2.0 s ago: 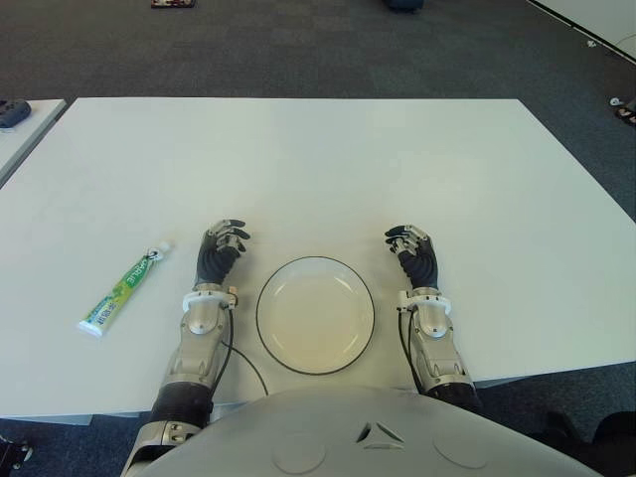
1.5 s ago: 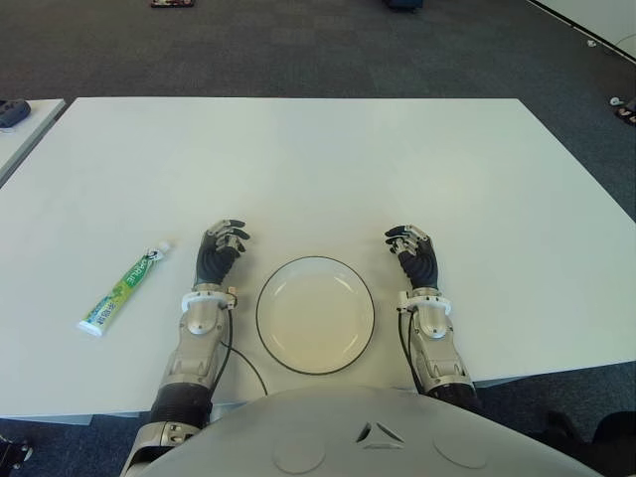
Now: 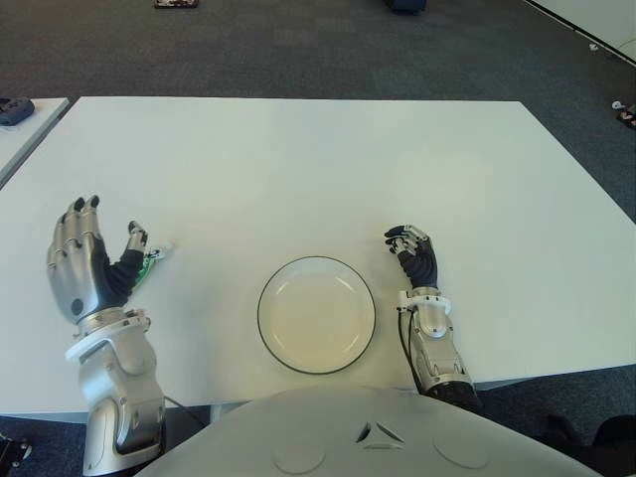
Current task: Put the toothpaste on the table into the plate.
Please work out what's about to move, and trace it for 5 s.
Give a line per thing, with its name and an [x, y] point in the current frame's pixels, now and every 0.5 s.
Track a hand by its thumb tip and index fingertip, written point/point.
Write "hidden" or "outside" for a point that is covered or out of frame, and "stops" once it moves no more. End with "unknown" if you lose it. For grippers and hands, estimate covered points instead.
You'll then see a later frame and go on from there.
green toothpaste tube: [123, 291] [123, 291] [122, 290] [122, 288] [122, 286] [120, 271] [119, 256] [122, 252] [126, 250] [128, 250] [132, 249]
left robot hand: [133, 224]/[95, 197] [117, 256]/[78, 242] [129, 284]/[92, 271] [134, 297]/[102, 283] [134, 298]/[104, 281] [135, 281]/[108, 264] [137, 264]/[112, 247] [141, 258]/[119, 243] [146, 255]/[125, 241] [145, 256]/[130, 241] [145, 256]/[136, 239]

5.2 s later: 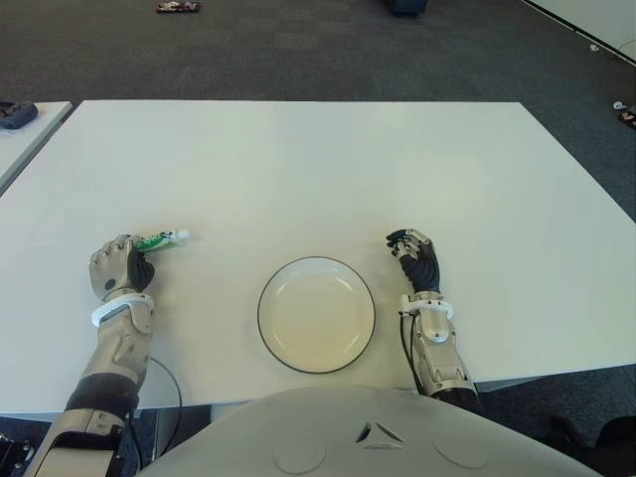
green toothpaste tube: [133, 248] [133, 248] [133, 248] [134, 246] [142, 241] [155, 232] [179, 220] [214, 219] [260, 235] [300, 253] [320, 277]
left robot hand: [145, 255]/[139, 238] [145, 255]/[139, 238] [145, 255]/[139, 238] [141, 250]/[135, 237] [149, 245]/[142, 233] [164, 237]/[158, 224] [186, 224]/[188, 209] [219, 224]/[226, 207] [264, 241]/[274, 226] [302, 260]/[315, 246] [314, 281]/[329, 266]

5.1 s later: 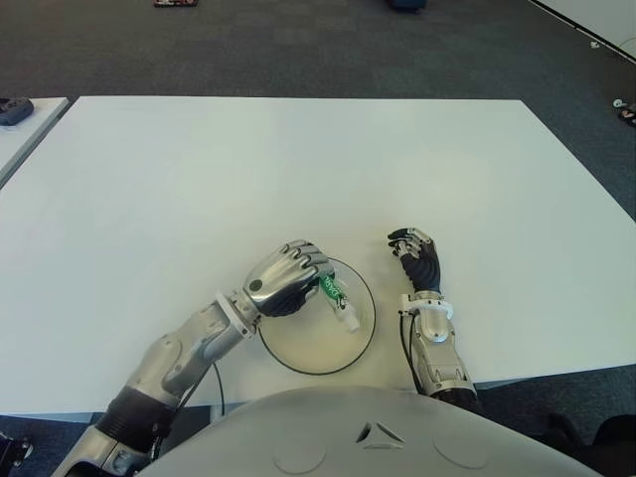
green toothpaste tube: [324, 281] [327, 286] [329, 294] [325, 317] stops
left robot hand: [317, 285]/[332, 270] [319, 290]/[335, 275] [320, 299]/[337, 281] [323, 321]/[338, 290] [330, 324]/[351, 279] [329, 301]/[345, 251] [305, 264]/[314, 208] [265, 231]/[271, 179] [245, 227]/[252, 192] [224, 223]/[232, 206] [212, 227]/[222, 221]

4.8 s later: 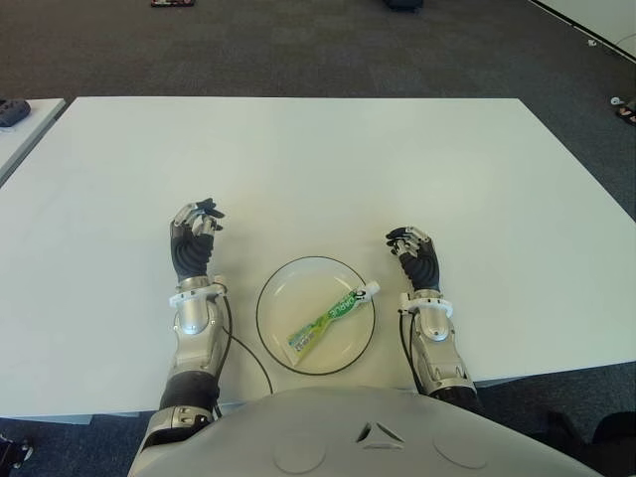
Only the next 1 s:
left robot hand: [212, 221]/[221, 214] [218, 230]/[229, 225] [229, 234]/[238, 231]

